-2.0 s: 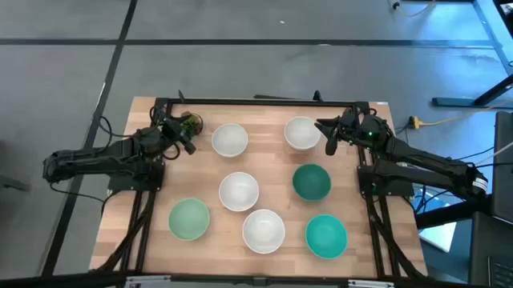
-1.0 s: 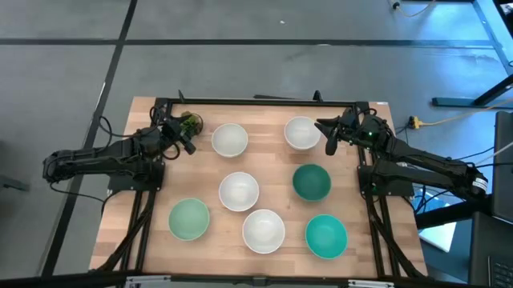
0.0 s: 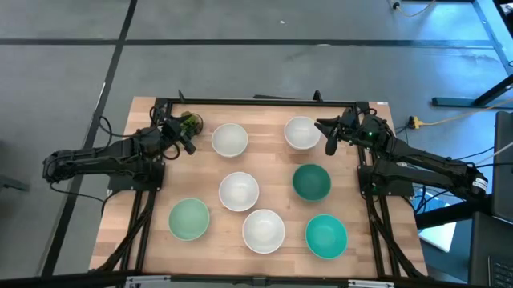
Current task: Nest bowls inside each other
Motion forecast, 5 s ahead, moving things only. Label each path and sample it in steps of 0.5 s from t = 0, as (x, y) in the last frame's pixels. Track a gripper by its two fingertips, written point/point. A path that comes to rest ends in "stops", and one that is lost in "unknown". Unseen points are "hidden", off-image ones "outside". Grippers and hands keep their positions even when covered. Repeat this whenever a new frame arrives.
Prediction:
robot's right gripper: (315, 123)/(317, 120) (315, 122)/(317, 118) (313, 130)/(314, 125) (295, 139)/(296, 136) (289, 144)/(290, 141) (298, 151)/(299, 147) (319, 160)/(321, 156) (320, 169)/(322, 166) stops

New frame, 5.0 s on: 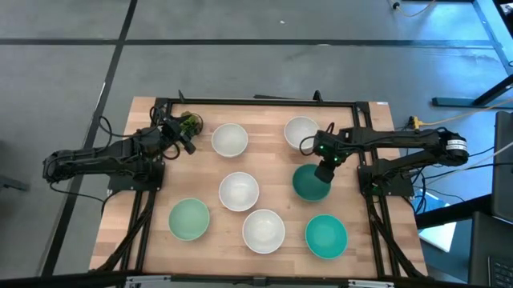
dark green bowl: (312, 182) (311, 183) (310, 186) (294, 158) (301, 128) (299, 136) stops
robot's left gripper: (193, 115)/(199, 122) (193, 115)/(199, 122) (193, 115)/(199, 122) (193, 115)/(199, 122) (192, 115)/(199, 122) (193, 115)/(199, 122) (193, 115)/(199, 122) (193, 115)/(199, 122) (192, 115)/(199, 122) (200, 122)/(205, 130) (220, 131)/(222, 140)
robot's right gripper: (321, 170)/(322, 167) (318, 175)/(319, 172) (313, 172)/(313, 172) (298, 143)/(298, 143) (308, 117)/(308, 117) (305, 127)/(305, 127) (303, 125)/(305, 122) (297, 117)/(302, 110) (268, 118)/(272, 110) (262, 124)/(265, 115) (272, 127)/(275, 118)

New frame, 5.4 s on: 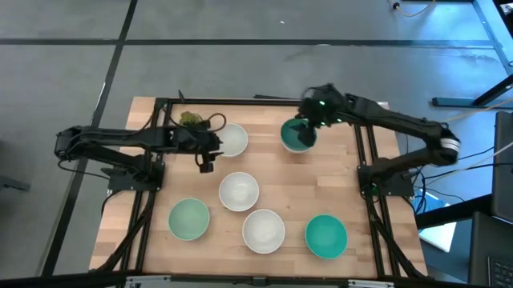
white bowl: (229, 140) (229, 140) (229, 140) (228, 133) (248, 122) (278, 115) (291, 127) (293, 132) stops
robot's left gripper: (222, 144)/(223, 153) (223, 151)/(223, 159) (223, 150)/(223, 157) (224, 151)/(224, 152) (247, 135)/(247, 135) (279, 132)/(279, 132) (288, 146)/(288, 146) (289, 144)/(288, 145) (288, 144)/(287, 148) (293, 142)/(291, 149) (289, 146)/(283, 151)
robot's right gripper: (292, 128)/(296, 118) (301, 131)/(306, 123) (300, 131)/(305, 122) (304, 128)/(308, 119) (321, 121)/(326, 113) (325, 124)/(331, 115) (326, 125)/(332, 117) (326, 125)/(332, 117) (326, 126)/(332, 117) stops

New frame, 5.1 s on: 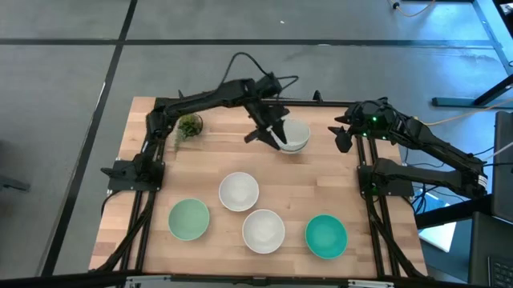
white bowl: (239, 191) (239, 191) (239, 191) (239, 191) (239, 191) (239, 191) (239, 191) (235, 192) (235, 180) (250, 142) (271, 121)
robot's left gripper: (285, 145)/(278, 150) (259, 158)/(254, 163) (244, 154)/(241, 160) (232, 160)/(232, 167) (231, 168)/(230, 176) (230, 165)/(230, 173) (231, 173)/(231, 180) (231, 175)/(231, 179) (233, 168)/(233, 168) (253, 122)/(253, 122) (273, 103)/(273, 103)
robot's right gripper: (329, 128)/(335, 120) (330, 128)/(336, 120) (329, 127)/(335, 119) (320, 125)/(326, 117) stops

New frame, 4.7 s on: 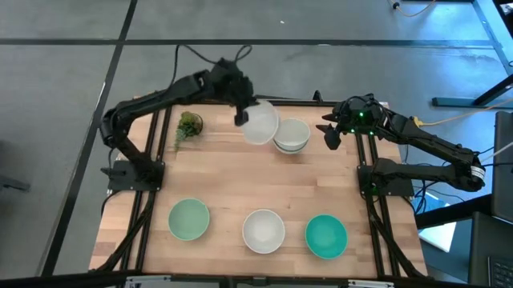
white bowl: (258, 122) (276, 122) (285, 127) (288, 130) (289, 130) (289, 134) stops
robot's left gripper: (259, 103)/(259, 103) (280, 105)/(280, 105) (287, 113)/(287, 113) (292, 112)/(292, 112) (290, 113)/(290, 113) (288, 118)/(288, 120) (288, 117)/(289, 122) (294, 101)/(294, 111) (282, 108)/(277, 118) (266, 127)/(258, 135) (257, 104)/(255, 114)
robot's right gripper: (317, 126)/(322, 118) (319, 129)/(324, 120) (323, 128)/(328, 119) (324, 128)/(329, 119) (324, 128)/(329, 119) (324, 128)/(330, 120) (324, 128)/(330, 120) (327, 128)/(332, 119) (343, 133)/(348, 125) stops

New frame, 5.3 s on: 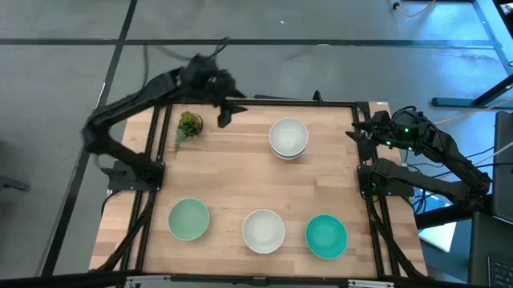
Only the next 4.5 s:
robot's left gripper: (245, 98)/(246, 110) (220, 123)/(223, 134) (218, 142)/(221, 151) stops
robot's right gripper: (345, 133)/(351, 125) (340, 135)/(345, 127) (327, 144)/(329, 136) (331, 163)/(331, 156) (332, 181)/(331, 175) (331, 207)/(330, 201) (330, 214)/(329, 207) (327, 215)/(325, 201) (329, 222)/(327, 207) (328, 222)/(327, 210)

